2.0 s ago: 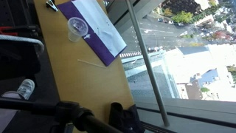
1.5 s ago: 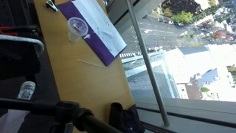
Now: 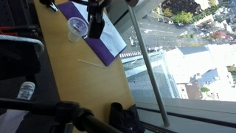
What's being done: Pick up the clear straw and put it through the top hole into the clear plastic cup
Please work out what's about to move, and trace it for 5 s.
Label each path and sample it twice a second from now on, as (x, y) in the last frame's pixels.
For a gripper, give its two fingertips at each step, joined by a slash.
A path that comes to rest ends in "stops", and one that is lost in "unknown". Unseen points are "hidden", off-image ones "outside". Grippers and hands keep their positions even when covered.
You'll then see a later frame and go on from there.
clear straw: (92, 64) (92, 64) (92, 64) (92, 64) (92, 64) (92, 64) (92, 64) (92, 63) (90, 61) (88, 51) (85, 27)
gripper: (91, 37)/(89, 13) (88, 62)/(88, 43) (93, 70)/(93, 52) (93, 70)/(93, 55) (93, 73)/(93, 59) (93, 76)/(93, 62) (96, 74)/(96, 63) (97, 70)/(97, 66) (97, 68)/(97, 67) (94, 54)/(94, 53) (98, 34)/(97, 32)

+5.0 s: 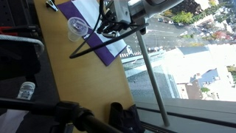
clear straw: (85, 27) (71, 3) hidden (53, 5) (55, 9) (53, 8) (52, 8) (52, 9) (51, 10) (51, 11) (55, 15)
gripper: (98, 34)/(97, 32) (79, 9)/(79, 7) outside (57, 12)/(57, 9) (68, 22)/(68, 20) (67, 14)/(67, 12) (64, 14)/(64, 12) (65, 18)/(65, 16) (65, 20)/(65, 17) (64, 21)/(64, 19) (67, 24)/(67, 22)

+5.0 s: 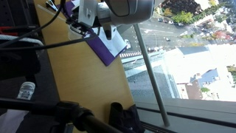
clear straw: (55, 15) (58, 18) (61, 17) (65, 10) (67, 7) (66, 5) (66, 9) (67, 14) (67, 15) (66, 16) (65, 15)
gripper: (67, 24)/(67, 22) (69, 26)/(69, 24) (70, 25)/(71, 23) (73, 18)/(74, 16) (73, 15)/(73, 13) (67, 10)/(68, 8) (68, 14)/(68, 12) (67, 17)/(68, 15) (68, 18)/(69, 16) (68, 20)/(69, 18) (69, 22)/(70, 20)

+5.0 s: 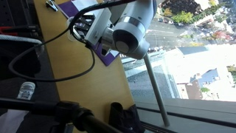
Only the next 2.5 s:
clear straw: (65, 15) (69, 18) (72, 20) (74, 21) stops
gripper: (69, 22)/(70, 20) (70, 25)/(74, 16) (73, 25)/(82, 8) (82, 12)/outside (87, 11)/outside (86, 12)/outside

